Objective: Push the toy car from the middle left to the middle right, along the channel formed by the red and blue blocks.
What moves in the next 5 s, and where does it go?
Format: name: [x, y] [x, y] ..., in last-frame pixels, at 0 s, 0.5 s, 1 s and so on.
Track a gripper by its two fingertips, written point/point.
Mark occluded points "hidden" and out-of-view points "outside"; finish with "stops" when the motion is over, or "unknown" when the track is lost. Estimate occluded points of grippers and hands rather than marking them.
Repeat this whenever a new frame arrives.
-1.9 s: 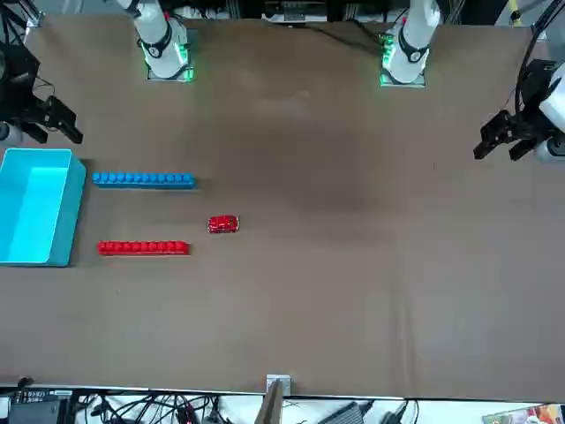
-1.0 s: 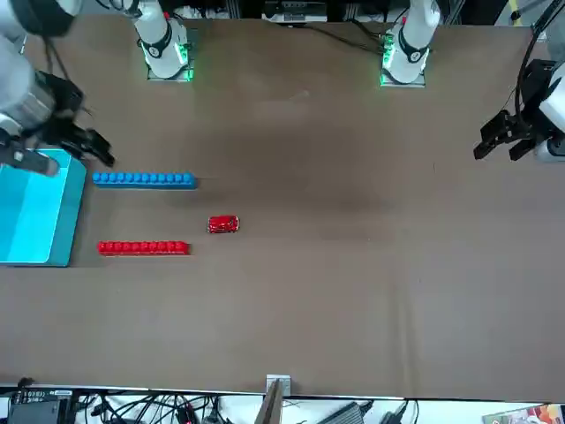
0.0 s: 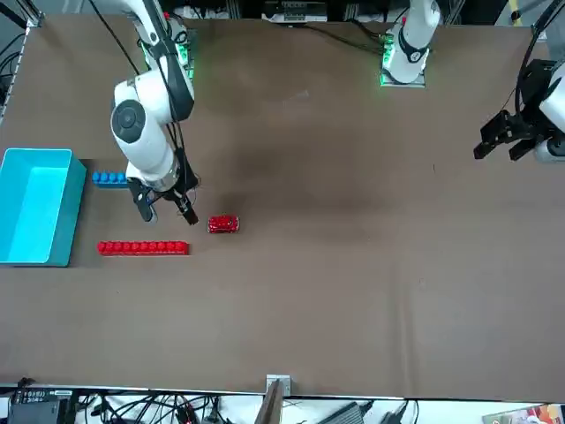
left gripper: [195, 223]/[192, 223] [197, 229]/[194, 228] [207, 233]/[206, 226] [212, 235]/[211, 221] [212, 236]/[213, 218] [212, 235]/[213, 217] [211, 234]/[212, 217] [212, 234]/[213, 217] [213, 233]/[214, 217] [215, 233]/[216, 217] [218, 232]/[219, 216]

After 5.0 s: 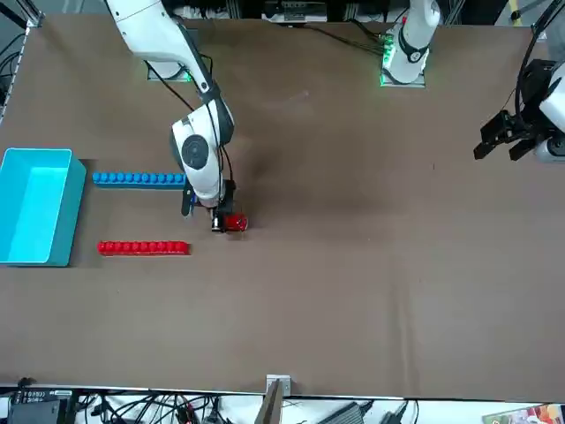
red toy car: [233, 223] [238, 223] [244, 222] [250, 222] [256, 221] [259, 221] [260, 221] [254, 221] [207, 223] [120, 227] [107, 229]
left gripper: [218, 232]/[219, 216] [223, 232]/[224, 216] [230, 231]/[231, 215] [236, 230]/[237, 215] [243, 229]/[244, 214] [247, 228]/[247, 214] [248, 228]/[249, 214] [249, 233]/[249, 212] [238, 224]/[239, 202] [217, 219]/[216, 202] [178, 208]/[173, 196]

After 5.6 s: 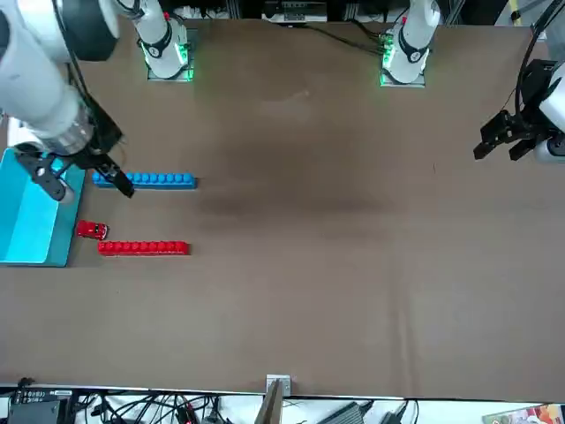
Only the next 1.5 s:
left gripper: [132, 195]/[123, 188] [102, 184]/[88, 177] [79, 166]/[44, 161] [81, 150]/[45, 147]

